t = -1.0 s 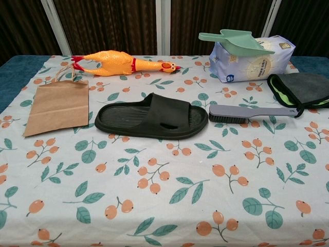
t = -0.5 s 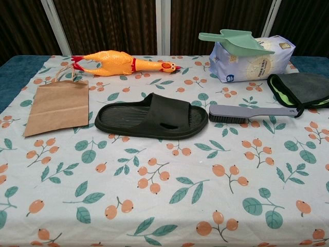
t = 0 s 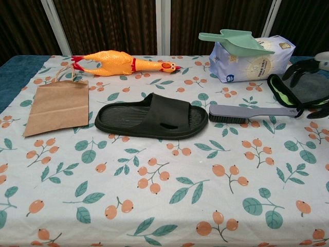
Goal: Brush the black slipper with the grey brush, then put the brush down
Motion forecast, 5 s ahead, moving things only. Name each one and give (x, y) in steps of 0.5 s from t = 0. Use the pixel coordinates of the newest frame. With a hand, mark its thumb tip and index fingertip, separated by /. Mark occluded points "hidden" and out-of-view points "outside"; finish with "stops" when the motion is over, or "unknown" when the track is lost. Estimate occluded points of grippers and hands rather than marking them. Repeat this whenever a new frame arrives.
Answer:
grey brush: (250, 113) (250, 113) (250, 113) (251, 114) (250, 113) (248, 109) (259, 85) (253, 63) (240, 65) (211, 88) (198, 100)
left robot hand: outside outside outside outside outside outside outside (65, 109)/(96, 58) (110, 125)/(137, 84) (117, 131)/(141, 101) (120, 132)/(141, 101)
right robot hand: (307, 117)/(291, 86) (277, 126)/(267, 107) (270, 133)/(262, 117) (266, 134)/(260, 121) (259, 131)/(257, 120) (246, 126)/(252, 117) (258, 95)/(265, 100) (250, 74)/(259, 78) (239, 74)/(248, 78) (213, 95)/(223, 100) (202, 104)/(212, 109)

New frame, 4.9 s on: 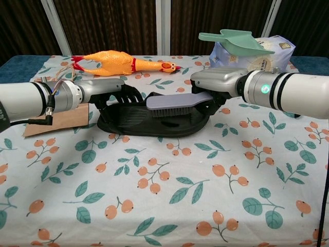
grey brush: (192, 102) (222, 91) (199, 98) (225, 91) (203, 97) (228, 88) (240, 83) (249, 88) (253, 108) (248, 117) (248, 117)
left robot hand: (120, 132)/(141, 101) (120, 132)/(141, 101) (123, 133)/(143, 101) (120, 132)/(140, 101) (122, 132)/(143, 100) (120, 131)/(141, 100) (121, 131)/(144, 99) (108, 115)/(129, 75) (53, 75)/(64, 18) outside outside
right robot hand: (196, 107)/(207, 111) (225, 95)/(235, 100) (204, 103)/(215, 109) (229, 96)/(240, 102) (207, 103)/(218, 108) (231, 93)/(242, 99) (243, 88)/(254, 95) (252, 93)/(262, 100) (255, 113)/(251, 100) (288, 105)/(272, 63) outside

